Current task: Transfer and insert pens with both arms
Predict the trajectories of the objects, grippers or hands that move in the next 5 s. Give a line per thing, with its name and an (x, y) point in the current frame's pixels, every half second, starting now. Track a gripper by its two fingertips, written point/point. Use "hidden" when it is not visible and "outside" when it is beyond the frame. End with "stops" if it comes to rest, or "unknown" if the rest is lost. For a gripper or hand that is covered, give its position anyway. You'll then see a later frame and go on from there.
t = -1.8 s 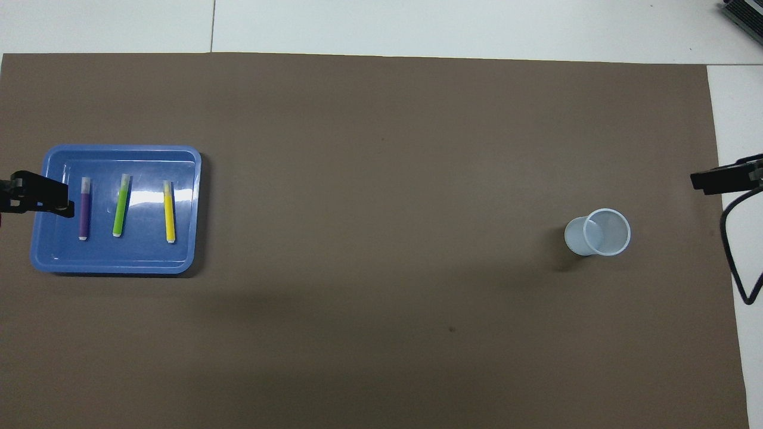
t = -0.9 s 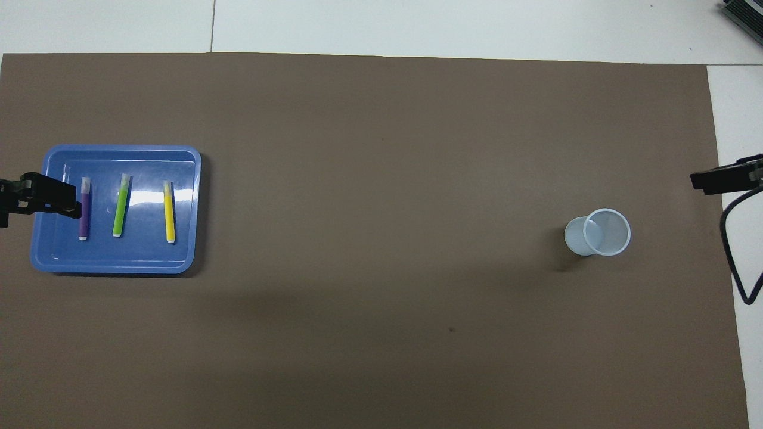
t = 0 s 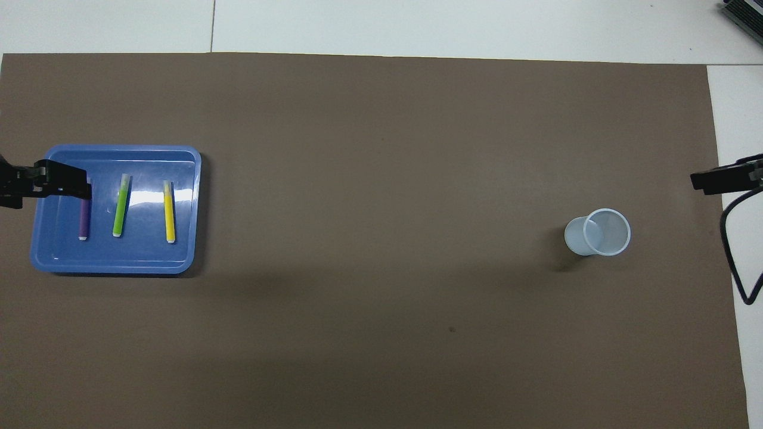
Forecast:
yellow pen: (169, 212) (169, 212) (169, 212) (169, 212) (169, 212) (170, 212) (169, 212) (154, 203) (168, 200) (259, 207) (349, 210)
robot's left gripper: (84, 190)/(19, 200) (119, 168)/(65, 175) (156, 184)/(111, 190) (177, 200)/(135, 207) (177, 202)/(143, 208) (177, 203)/(159, 207) (174, 204)/(167, 206) (152, 193)/(144, 196) (164, 189)/(157, 195) (259, 200)/(255, 208) (341, 201)/(339, 210)
robot's right gripper: outside/(700, 180) outside/(700, 180) (759, 160)/(696, 180) (721, 159)/(660, 183) (712, 160)/(654, 187) (707, 162)/(649, 188) (681, 168)/(626, 194) (627, 183)/(574, 197) (556, 194)/(509, 194) (490, 196)/(448, 189) (449, 193)/(411, 182)

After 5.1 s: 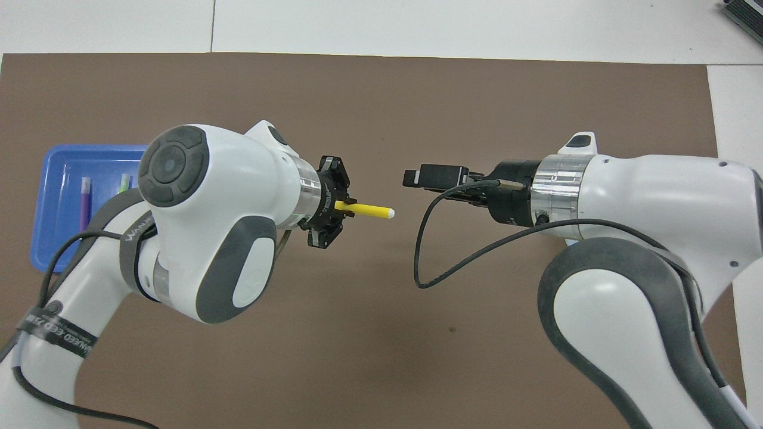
yellow pen: (359, 210) (381, 210) (396, 205) (394, 201) (390, 193) (390, 190) (391, 192) (435, 195) (514, 201) (562, 209) (591, 220)
robot's left gripper: (350, 201)/(348, 210) (373, 202)/(373, 212) (386, 197)/(386, 208) (383, 195)/(383, 205) (379, 184)/(379, 194) (380, 185)/(381, 195) (380, 183)/(381, 196) (354, 160)/(357, 218) (276, 163)/(259, 219) (190, 176)/(154, 221) (143, 184)/(94, 220)
robot's right gripper: (447, 193)/(409, 181) (436, 189)/(402, 178) (414, 190)/(389, 183) (413, 191)/(388, 185) (423, 193)/(398, 188) (409, 192)/(398, 190) (408, 192)/(399, 191) (453, 192)/(444, 192) (528, 197)/(518, 200) (577, 202)/(565, 205) (612, 209)/(600, 213)

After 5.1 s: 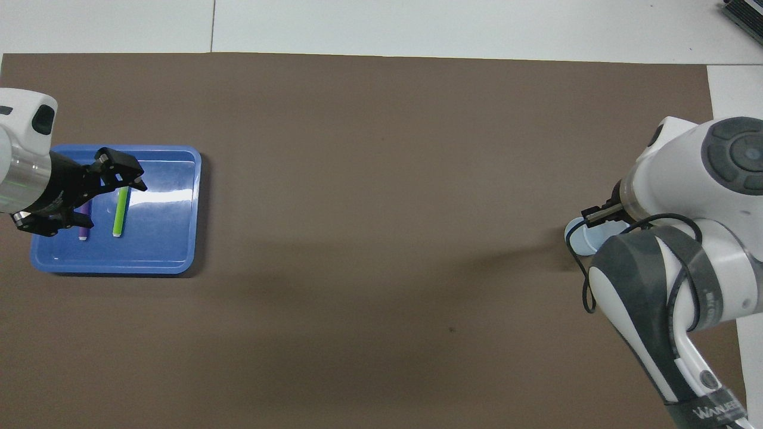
yellow pen: (594, 222) (611, 224) (609, 232) (608, 234) (611, 233) (612, 232) (612, 232) hidden hidden hidden hidden
green pen: (122, 205) (122, 205) (122, 205) (122, 205) (122, 205) (125, 205) (127, 202) (141, 195) (204, 196) (298, 202) (383, 215)
robot's left gripper: (139, 185)/(90, 219) (50, 199)/outside (90, 181)/(36, 185) (132, 184)/(88, 187) (141, 196)/(99, 197) (135, 199)/(114, 200) (134, 199)/(126, 199) (132, 187)/(125, 190) (207, 189)/(201, 196) (296, 196)/(293, 205) (375, 206)/(375, 216)
robot's right gripper: (617, 210)/(605, 214) (634, 217)/(622, 221) (626, 224)/(615, 228) (628, 227)/(616, 231) (644, 223)/(604, 235) (635, 223)/(594, 235) (609, 226)/(569, 235) (575, 223)/(538, 227) (535, 214)/(505, 215) (491, 212)/(462, 212) (447, 218)/(420, 221)

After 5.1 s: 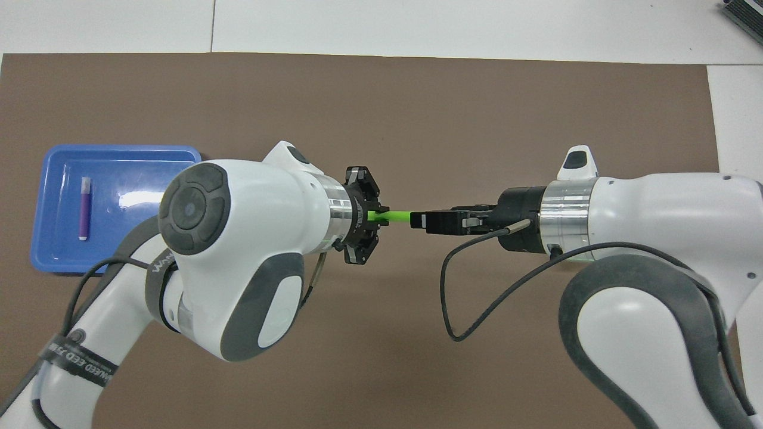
green pen: (392, 217) (417, 228) (413, 226) (409, 226) (408, 226) (406, 225) (405, 226) (418, 227) (438, 225) (495, 221) (553, 218)
robot's left gripper: (384, 209)/(384, 219) (404, 220)/(404, 231) (402, 218)/(402, 228) (398, 219)/(398, 229) (397, 219)/(397, 230) (394, 217)/(395, 227) (394, 218)/(395, 228) (398, 219)/(398, 231) (366, 185)/(369, 243) (276, 182)/(261, 240) (164, 166)/(145, 221)
robot's right gripper: (443, 218)/(415, 221) (435, 216)/(406, 220) (433, 215)/(405, 218) (421, 214)/(419, 214) (424, 215)/(412, 216) (422, 218)/(410, 219) (419, 219)/(410, 220) (424, 221)/(414, 223) (451, 218)/(441, 221) (509, 212)/(499, 216) (568, 208)/(556, 212)

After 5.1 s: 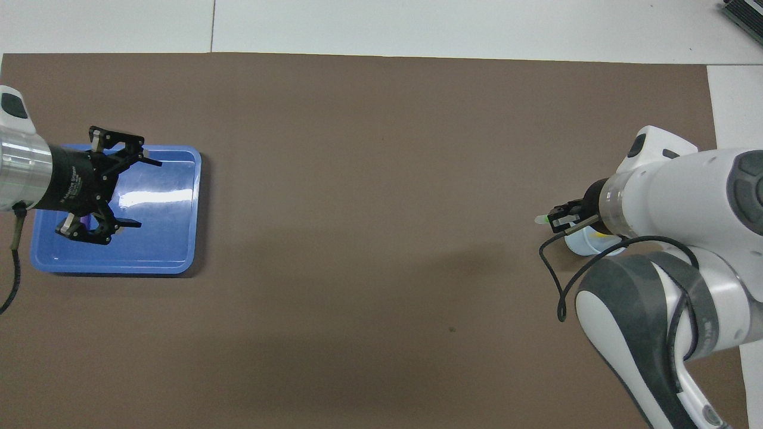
green pen: (560, 218) (589, 217) (609, 219) (608, 223) (603, 223) (600, 222) (600, 223) (600, 226) (604, 231) stops
purple pen: (85, 209) (85, 209) (85, 209) (85, 209) (85, 209) (85, 209) (85, 209) (88, 209) (84, 204) (89, 202) (103, 200)
robot's left gripper: (154, 163)/(136, 219) (121, 148)/(107, 205) (79, 158)/(46, 205) (86, 170)/(36, 191) (89, 176)/(39, 181) (100, 184)/(56, 189) (108, 196)/(71, 200) (94, 197)/(84, 199) (87, 191)/(76, 193) (91, 191)/(80, 193) (109, 186)/(99, 190)
robot's right gripper: (572, 207)/(561, 212) (606, 202)/(593, 208) (635, 203)/(623, 207) (628, 212)/(616, 217) (619, 213)/(608, 218) (614, 210)/(604, 215) (613, 214)/(602, 218) (631, 209)/(589, 225) (644, 214)/(596, 232) (650, 223)/(600, 240) (640, 234)/(588, 249)

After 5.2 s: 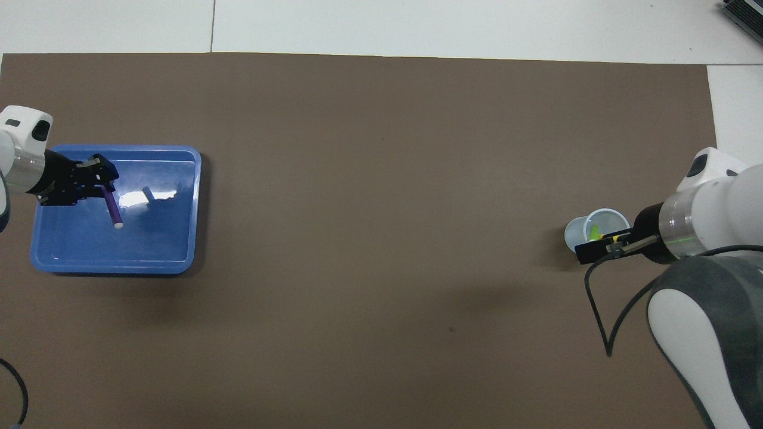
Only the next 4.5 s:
purple pen: (108, 198) (147, 196) (209, 193) (268, 191) (309, 196) (340, 204) (363, 221) (366, 234) (372, 243) (372, 243)
robot's left gripper: (112, 185)/(103, 191) (148, 183)/(141, 192) (213, 179)/(207, 192) (258, 178)/(255, 192) (309, 181)/(307, 195) (333, 193)/(330, 208) (351, 207)/(348, 222) (356, 221)/(353, 236) (361, 229)/(358, 244) (361, 229)/(358, 244)
robot's right gripper: (633, 238)/(582, 253) (572, 247)/(526, 258) (512, 247)/(468, 257) (475, 248)/(431, 258) (441, 252)/(398, 260) (427, 245)/(383, 250) (415, 248)/(381, 252) (413, 236)/(383, 239) (408, 241)/(378, 245) (398, 245)/(377, 248)

